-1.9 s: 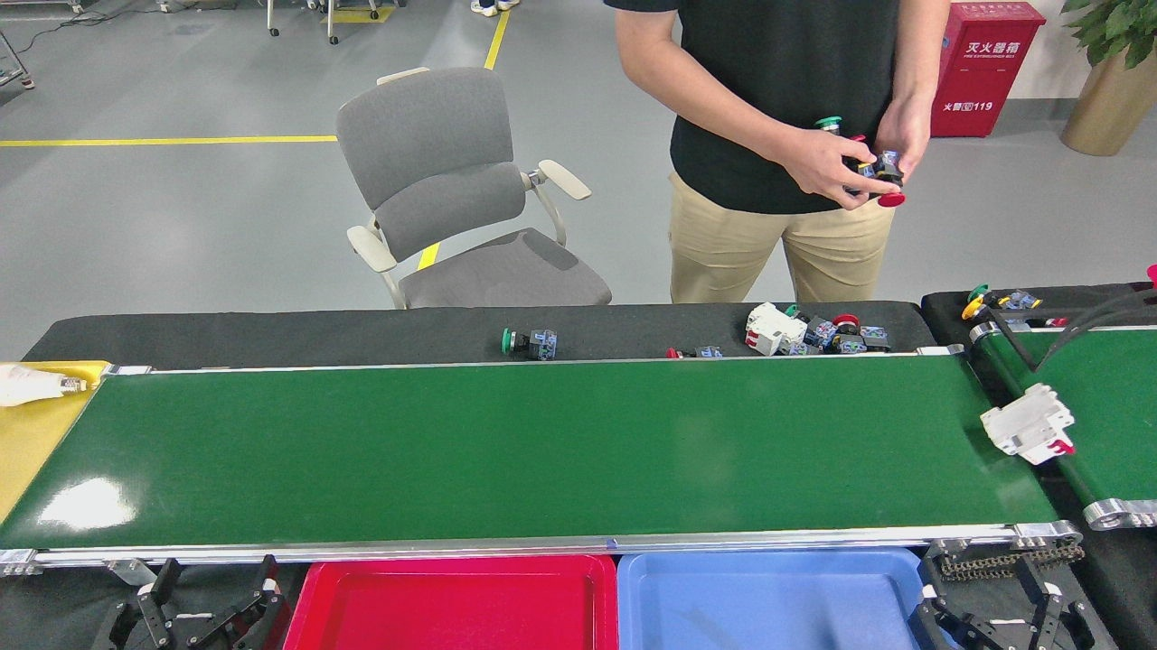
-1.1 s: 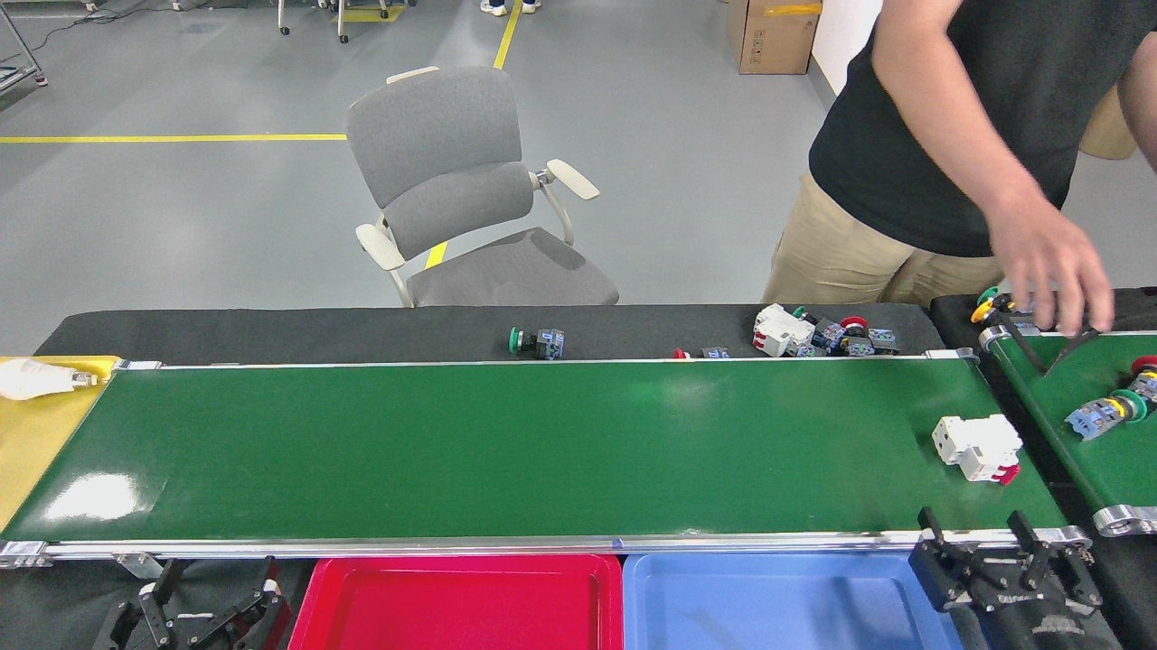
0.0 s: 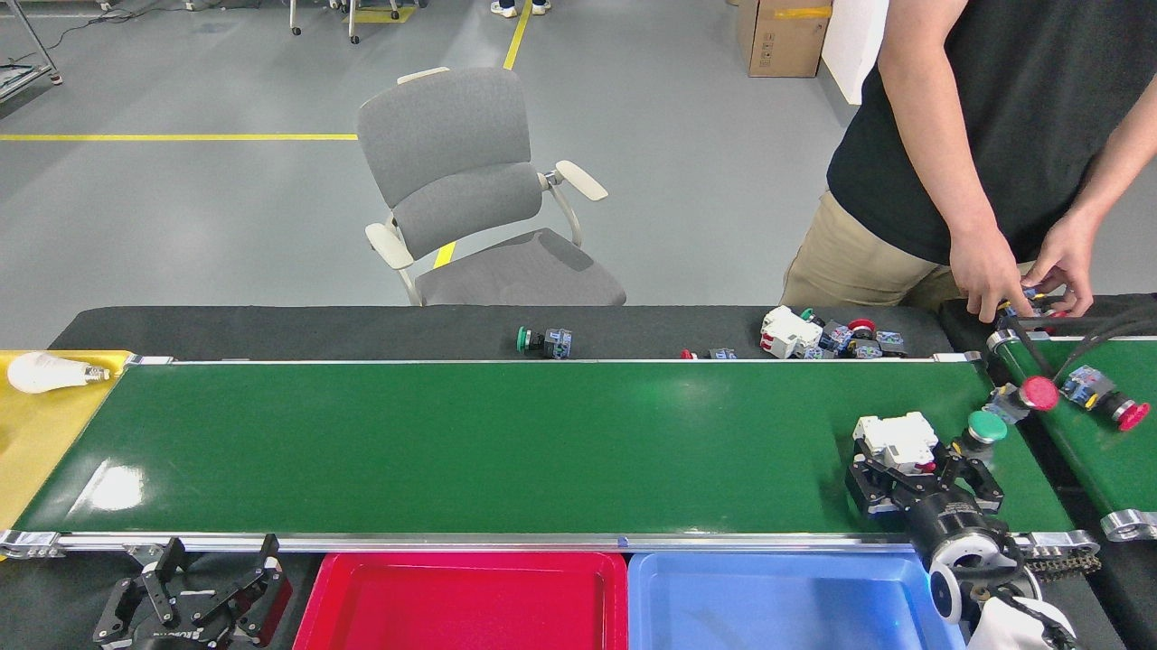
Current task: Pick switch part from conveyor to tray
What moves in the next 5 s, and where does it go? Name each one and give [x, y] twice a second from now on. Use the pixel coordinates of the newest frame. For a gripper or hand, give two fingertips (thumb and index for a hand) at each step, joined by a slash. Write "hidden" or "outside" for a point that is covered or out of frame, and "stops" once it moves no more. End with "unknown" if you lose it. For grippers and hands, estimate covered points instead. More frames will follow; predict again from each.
white circuit breaker: [897, 444] [874, 507] [854, 646] [864, 648] [871, 648] stops
white circuit breaker: [788, 332] [779, 330] [786, 332] [795, 334] [874, 283] [1145, 416] [1116, 424] [1067, 431] [1029, 446] [987, 450] [944, 447]
green push-button switch: [976, 441] [914, 432] [885, 440] [853, 439] [845, 440] [615, 509] [514, 648] stops
red push-button switch: [1023, 399] [916, 397] [885, 401] [855, 404] [813, 404] [771, 404] [738, 404] [701, 404] [667, 404] [625, 403] [587, 403]
red push-button switch: [1105, 399] [1063, 407] [986, 448] [949, 453] [907, 453] [860, 453] [823, 453] [784, 453] [747, 453] [664, 483] [575, 606]
yellow push-button switch: [1023, 307] hidden [1114, 377] [1096, 403] [1004, 448] [947, 455] [910, 455] [871, 455] [834, 456] [790, 455] [748, 455]
green push-button switch: [1039, 302] hidden [1150, 374] [1125, 392] [1079, 411] [985, 443] [946, 446] [908, 446] [871, 448] [826, 447] [784, 445]
red push-button switch: [1056, 314] hidden hidden [1153, 401] [1113, 411] [1021, 441] [980, 444] [941, 444] [906, 447] [860, 446] [817, 445]
green push-button switch: [826, 330] [816, 327] [822, 330] [832, 332] [830, 332] [828, 332] [832, 336] [991, 302] [1134, 373] [1143, 460] [1089, 486]
red push-button switch: [862, 339] [852, 336] [859, 338] [870, 339] [870, 339] [868, 339] [862, 338] [1026, 288] hidden hidden [1155, 403]
green push-button switch: [890, 343] [879, 339] [886, 341] [898, 343] [902, 339] [902, 338] [891, 339] [1047, 297] hidden hidden hidden
hand on the left: [1030, 311]/[989, 321] [1119, 288]/[1144, 303] [893, 245]/[872, 275] [808, 289]/[785, 318] [893, 250]/[854, 297] [995, 309]/[1042, 331] [843, 318]/[844, 356] [994, 285]/[1015, 316] [1101, 313]/[1136, 344] [844, 263]/[841, 286] [728, 306]/[687, 331]
hand on the right: [1025, 283]/[1054, 312] outside [1148, 258]/[1155, 267] [878, 307]/[881, 343] [886, 316]/[902, 343] [898, 300]/[909, 336] [861, 312]/[890, 357] [1014, 267]/[1047, 300] outside [1143, 253]/[1153, 282] [920, 314]/[951, 341]
robot's left gripper: [186, 545]/[274, 543] [186, 547]/[274, 544] [188, 545]/[275, 542] [210, 542]/[294, 545] [210, 542]/[294, 546] [205, 544]/[290, 546] [203, 547]/[288, 549] [205, 540]/[290, 542] [207, 540]/[291, 542] [206, 540]/[291, 542] [281, 497]/[360, 508]
robot's right gripper: [900, 441]/[891, 442] [918, 523]/[840, 541] [977, 561]/[888, 552] [928, 456]/[851, 446] [851, 446]/[847, 445] [674, 485]/[614, 525] [676, 522]/[617, 574] [912, 524]/[829, 514] [779, 448]/[738, 448] [709, 441]/[698, 444] [586, 558]/[545, 639]

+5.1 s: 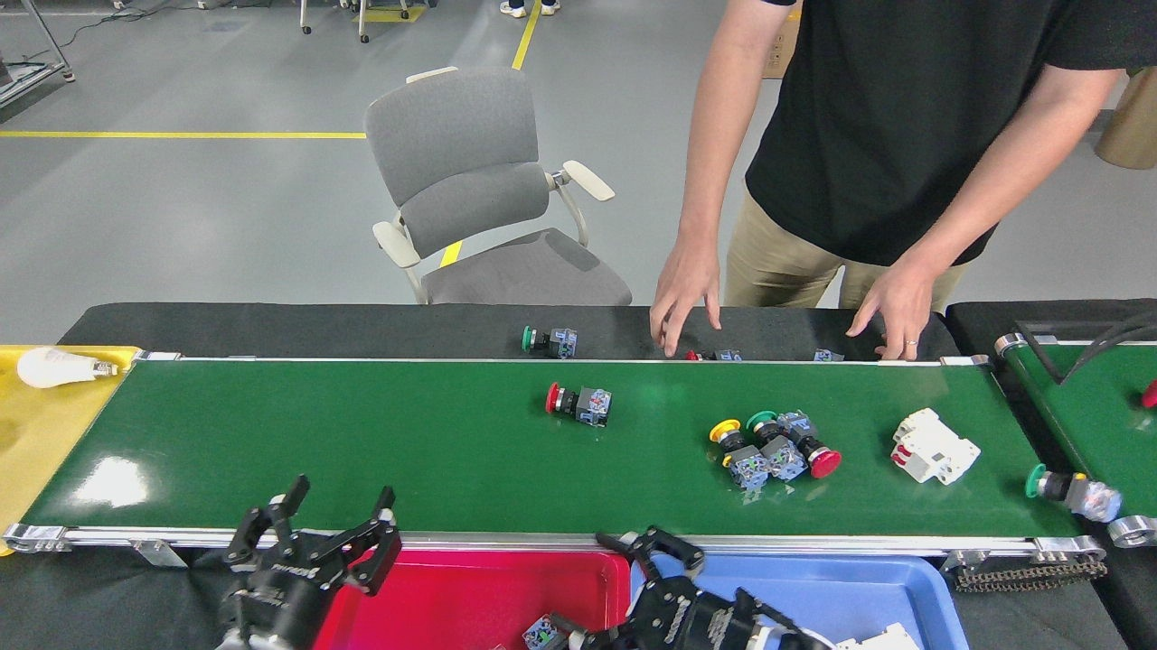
white circuit breaker: [879, 648] [843, 640] [844, 636] [850, 636] [860, 639] [869, 644] [875, 647] [869, 646] [857, 641] [866, 643] [868, 644]
white circuit breaker: [935, 446] [856, 431] [814, 429] [775, 432] [748, 436] [721, 440] [684, 442] [637, 444] [582, 444] [550, 444] [515, 445]
green push-button switch: [513, 648] [519, 646] [522, 642] [526, 640] [534, 638] [539, 639] [539, 647] stops
red push-button switch: [578, 403] [507, 407] [467, 408] [437, 406] [442, 428] [491, 500] [469, 605] [454, 636] stops
yellow push-button switch: [739, 455] [665, 449] [623, 449] [578, 441] [537, 427] [505, 431] [469, 432] [422, 435] [367, 440] [337, 433] [346, 454]
green push-button switch: [776, 444] [701, 438] [659, 437] [615, 438] [584, 452] [579, 494] hidden hidden hidden hidden hidden
red push-button switch: [808, 444] [734, 435] [690, 435] [646, 434] [615, 445] [610, 484] [565, 561] [540, 587] stops
green push-button switch: [1074, 491] [980, 476] [932, 477] [893, 483] [863, 490] [835, 495] [795, 501] [746, 500] [689, 498] [653, 498] [585, 535]
red push-button switch: [1155, 403] [1071, 377] [1038, 379] [982, 398] [921, 423] [899, 430] [865, 434] [818, 435] [763, 432] [731, 433] [696, 434]
green push-button switch: hidden [1114, 374] [1082, 377] [1019, 396] [962, 429] [936, 436] [901, 441] [854, 441] [799, 437] [767, 437] [730, 439]
red push-button switch: [714, 358] [726, 331] [576, 337] [866, 297] [1139, 339] [1130, 446] [1117, 488] [1033, 495] [985, 500] [948, 506] [908, 505]
green push-button switch: [550, 341] [515, 346] [509, 348] [671, 323] hidden hidden [1134, 432] [1084, 426] [945, 426] [910, 430] [875, 432]
red push-button switch: [828, 358] [783, 344] [791, 321] [868, 253] hidden hidden hidden [1141, 388] [1071, 383] [1051, 394] [1007, 418]
hand on the left: [718, 327]/[669, 354] [737, 313]/[709, 335] [596, 328]/[559, 354] [873, 288]/[853, 321] [1094, 281]/[1069, 310] [944, 270]/[920, 297] [856, 253]/[835, 274] [811, 244]/[793, 262] [794, 237]/[776, 255] [812, 245]/[793, 264] [823, 256]/[804, 275]
hand on the right: [851, 332]/[890, 359] [800, 322]/[829, 347] [800, 307]/[807, 329] [864, 237]/[879, 265] outside [1016, 282]/[1034, 292] [997, 278]/[1011, 295] [991, 285]/[1005, 294] [1003, 273]/[1009, 287] [1016, 273]/[1012, 287] [1029, 279]/[1029, 290]
robot's left gripper: [322, 477]/[400, 489] [408, 449]/[479, 457] [412, 428]/[479, 433] [405, 404]/[470, 406] [424, 404]/[445, 404] [480, 471]/[519, 494] [448, 556]/[506, 608] [266, 539]/[347, 542] [334, 456]/[409, 464] [313, 436]/[382, 434] [318, 439]/[326, 438]
robot's right gripper: [616, 527]/[569, 599] [864, 538]/[785, 541] [757, 446]/[688, 468] [657, 432]/[599, 465] [590, 435]/[585, 438] [596, 473]/[595, 474] [563, 551]/[515, 625] [791, 550]/[715, 565] [828, 515]/[750, 530] [664, 487]/[621, 516] [613, 503]/[610, 505]

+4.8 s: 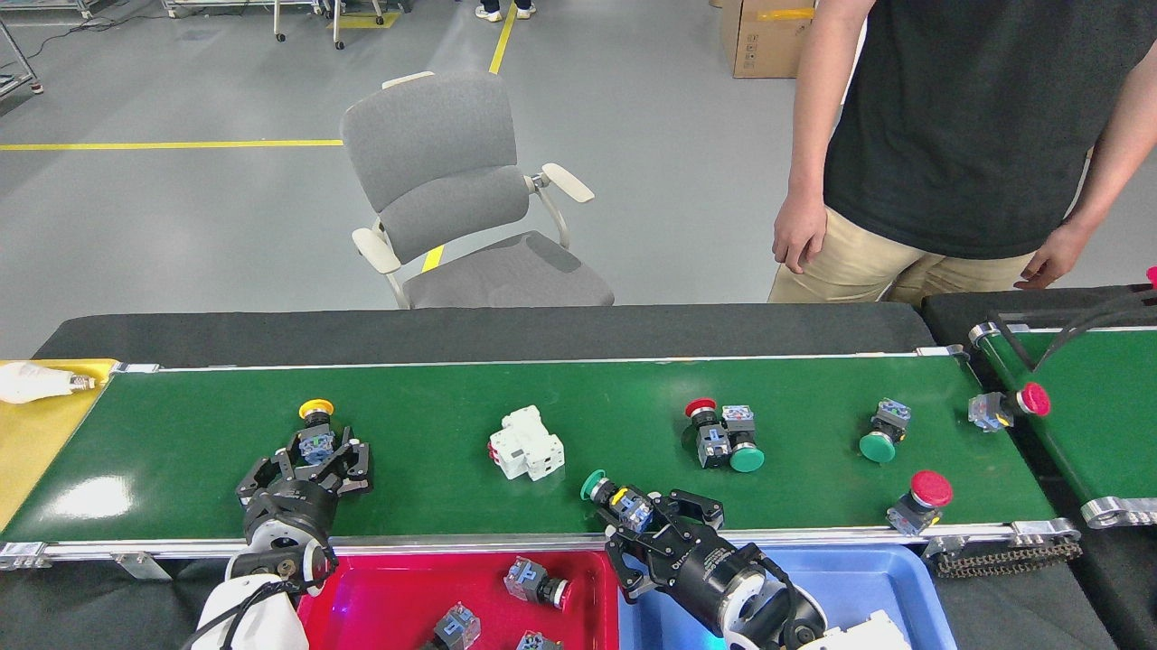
white circuit breaker: [866, 643] [871, 646] [868, 646] [871, 648] [873, 648] [871, 648] [861, 644] hidden hidden [908, 646] [900, 648]
white circuit breaker: [526, 444] [492, 446] [448, 448] [412, 448] [372, 448] [333, 443] [307, 448] [492, 511] [673, 576] [732, 611] [734, 624]
red push-button switch: [454, 634] [458, 634] [467, 648] [470, 648] [472, 648] [471, 648] [465, 648] hidden hidden hidden hidden
yellow push-button switch: [316, 433] [402, 496] [443, 610] [445, 609] [446, 608] [444, 608] [436, 611] [448, 605] [466, 598] stops
red push-button switch: [539, 583] [542, 585] [541, 587] [544, 587] [546, 586] [544, 586] [540, 586] [553, 583] [569, 580] [580, 577] [579, 578]
green push-button switch: [618, 500] [524, 602] [504, 614] [507, 614] [508, 614] [504, 614] [495, 619] [507, 618] [523, 613] stops
red push-button switch: [707, 433] [675, 435] [633, 437] [597, 437] [559, 437] [514, 437] [467, 439] [442, 436] [423, 429] [401, 422] [356, 422]
green push-button switch: [741, 437] [709, 442] [665, 442] [630, 443] [591, 444] [546, 444] [499, 445] [474, 442] [454, 437] [432, 431] [387, 430]
red push-button switch: [920, 502] [885, 511] [835, 509] [794, 512] [758, 510] [602, 554] [539, 614] [560, 630] [578, 626] [595, 625] [591, 622]
green push-button switch: [884, 430] [856, 435] [812, 435] [777, 436] [739, 437] [694, 437] [647, 437] [622, 437] [601, 436] [577, 434] [532, 432]
red push-button switch: [1009, 406] [1002, 439] [956, 437] [923, 441] [886, 444] [840, 442] [792, 438] [768, 442] [747, 447] [719, 452] [634, 505]
hand on the left: [815, 253]/[797, 273] [837, 262]/[817, 280] [832, 262]/[812, 280] [837, 262]/[816, 280] [841, 263]/[819, 281] [837, 262]/[815, 280] [824, 259]/[803, 277] [843, 263]/[822, 281] [867, 268]/[846, 287] [889, 273]/[866, 293] [887, 274]/[863, 294]
hand on the right: [1025, 274]/[1018, 287] [1037, 287]/[1048, 294] [1029, 284]/[1040, 291] [1034, 286]/[1045, 293] [1037, 288]/[1048, 294] [1031, 287]/[1044, 293] [1017, 281]/[1028, 289] [1040, 290]/[1052, 298] [1071, 303]/[1086, 309] [1096, 314]/[1114, 319] [1092, 314]/[1110, 320]
robot's left gripper: [320, 437]/[338, 435] [378, 496]/[429, 518] [333, 551]/[407, 574] [267, 532]/[349, 531] [329, 461]/[404, 462] [302, 468]/[375, 460] [296, 453]/[315, 449] [438, 475]/[458, 482] [647, 561]/[703, 624] [581, 520]/[649, 569] [269, 497]/[350, 496]
robot's right gripper: [620, 501]/[615, 504] [567, 556]/[513, 627] [767, 536]/[696, 565] [867, 544]/[783, 541] [774, 523]/[768, 523] [636, 534]/[567, 581] [705, 545]/[633, 583] [912, 526]/[831, 523] [804, 448]/[739, 467] [714, 459]/[706, 463] [676, 471]/[664, 481]

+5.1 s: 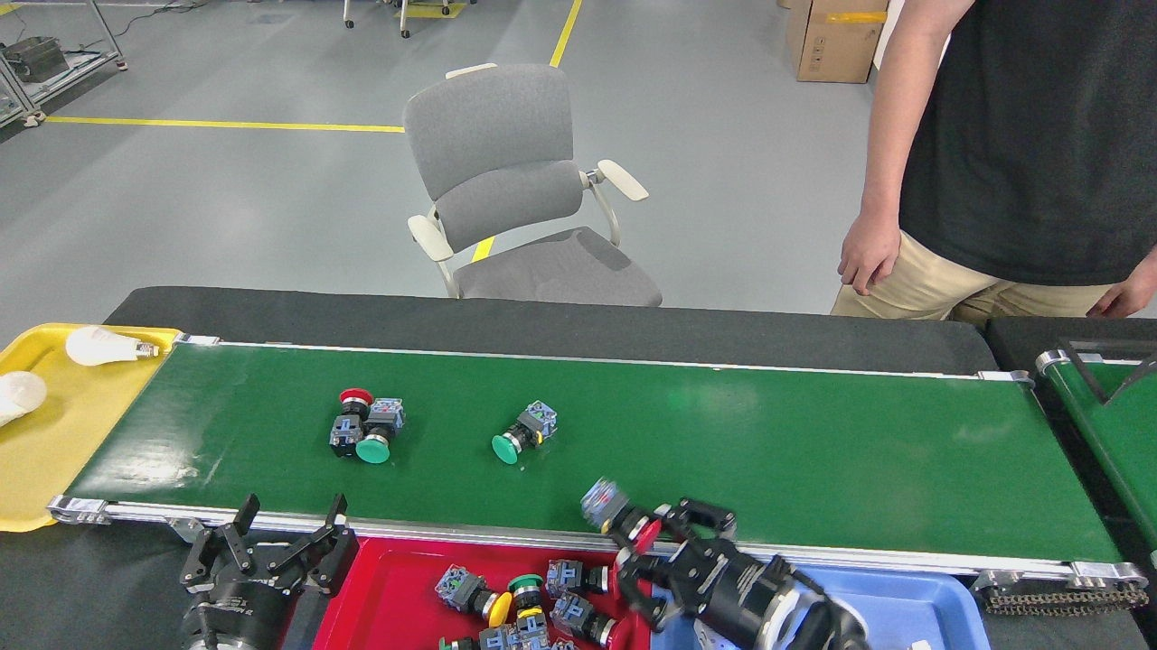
white circuit breaker: [899, 648] [885, 648] [842, 632] [823, 625] [826, 625] [836, 630] [843, 633] [841, 632] [825, 626] [815, 623] [834, 629]
white circuit breaker: [732, 625] [724, 616] [683, 603] [663, 601] [669, 601] [679, 604] [685, 605] [684, 605] [668, 603] [657, 601] [677, 604]
yellow push-button switch: [474, 596] [458, 601] [415, 621] [396, 630] [402, 626] [411, 624] [417, 622] [415, 622] [399, 628] [388, 633] [409, 623]
red push-button switch: [578, 578] [558, 581] [515, 590] [495, 594] [501, 592] [511, 592] [517, 591] [516, 591] [501, 595] [490, 597] [510, 591]
green push-button switch: [530, 612] [513, 614] [473, 624] [454, 632] [459, 630] [468, 628] [475, 625] [474, 626] [458, 630] [449, 634] [469, 627]
red push-button switch: [349, 422] [294, 428] [189, 461] [111, 482] [107, 487] [279, 546] [349, 599] [332, 618] [305, 625] [295, 631] [317, 619]
green push-button switch: [380, 430] [325, 435] [224, 467] [147, 486] [145, 484] [309, 562] [411, 608] [429, 618] [414, 625] [404, 629] [425, 620]
red push-button switch: [589, 621] [576, 625] [542, 628] [524, 632] [530, 628] [539, 628] [542, 628] [542, 628] [529, 633] [519, 636] [539, 630]
green push-button switch: [524, 432] [471, 433] [377, 451] [308, 466] [275, 468] [263, 465] [238, 464] [193, 468] [124, 488] [73, 504] [190, 475]
red push-button switch: [620, 515] [557, 638] [515, 648] [497, 646] [505, 643] [513, 644] [522, 639] [523, 634] [510, 635] [500, 636] [519, 630]
hand on the left: [886, 274]/[862, 294] [865, 269]/[843, 289] [796, 255]/[776, 275] [763, 249]/[743, 269] [767, 249]/[747, 269] [782, 250]/[762, 270] [791, 252]/[771, 272] [789, 252]/[769, 272] [765, 249]/[746, 269] [746, 248]/[727, 268] [778, 252]/[758, 272]
hand on the right: [1090, 314]/[1108, 320] [1068, 302]/[1083, 308] [986, 272]/[999, 279] [949, 256]/[962, 264] [951, 258]/[964, 266] [969, 266]/[981, 273] [980, 271]/[993, 277] [977, 270]/[990, 276] [950, 261]/[963, 267] [928, 255]/[941, 260] [963, 265]/[976, 272]
robot's left gripper: [261, 501]/[342, 500] [259, 494]/[331, 500] [170, 499]/[247, 494] [102, 505]/[183, 487] [116, 499]/[147, 490] [304, 546]/[347, 559] [320, 596]/[390, 626] [136, 571]/[226, 566] [71, 514]/[155, 509] [44, 525]/[89, 515] [177, 479]/[194, 476]
robot's right gripper: [674, 486]/[625, 535] [710, 472]/[650, 516] [969, 526]/[882, 517] [959, 521]/[873, 516] [946, 521]/[862, 519] [968, 521]/[882, 517] [970, 521]/[884, 516] [969, 520]/[883, 516] [969, 518]/[883, 514] [943, 504]/[859, 504] [945, 509]/[861, 510]

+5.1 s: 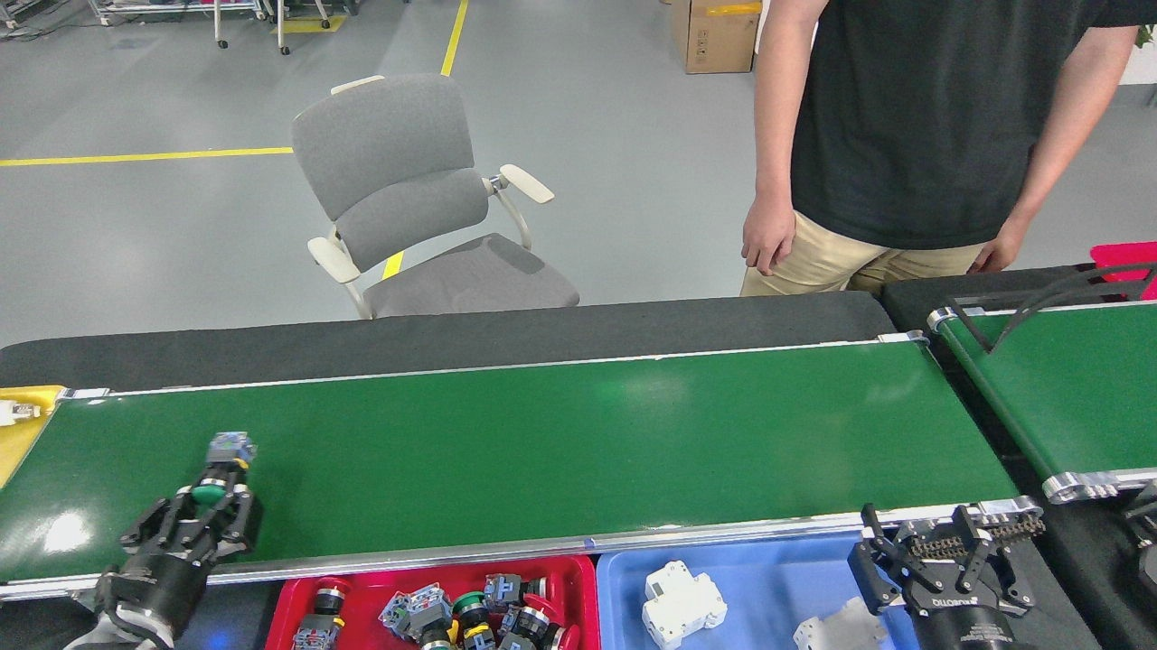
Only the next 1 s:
green push-button switch: [430, 617] [396, 612] [366, 640]
green push-button switch: [222, 468] [452, 611] [466, 621]
hand on the right: [973, 267]/[985, 274] [1000, 277]/[1013, 283] [991, 275]/[1004, 282]
robot's left gripper: [214, 474]/[239, 472] [365, 599]/[426, 639] [156, 597]/[243, 586]
robot's right gripper: [955, 512]/[870, 511] [996, 535]/[907, 529] [975, 566]/[886, 563]

